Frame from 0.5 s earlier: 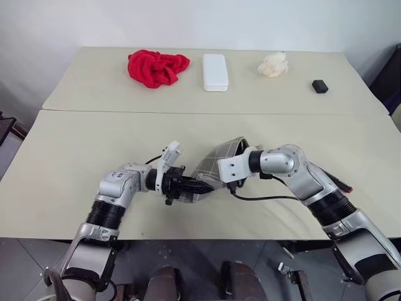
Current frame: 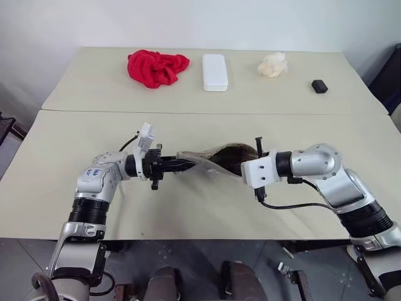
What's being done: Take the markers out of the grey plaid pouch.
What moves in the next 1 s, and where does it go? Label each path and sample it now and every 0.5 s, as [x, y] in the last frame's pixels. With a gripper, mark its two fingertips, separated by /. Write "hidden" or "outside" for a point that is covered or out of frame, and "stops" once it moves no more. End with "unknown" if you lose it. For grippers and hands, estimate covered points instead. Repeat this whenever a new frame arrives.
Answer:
left gripper: [195, 163]/[195, 165] [191, 169]/[191, 171] [190, 159]/[191, 178]
right gripper: [216, 167]/[217, 170] [222, 162]/[222, 166] [232, 150]/[232, 184]

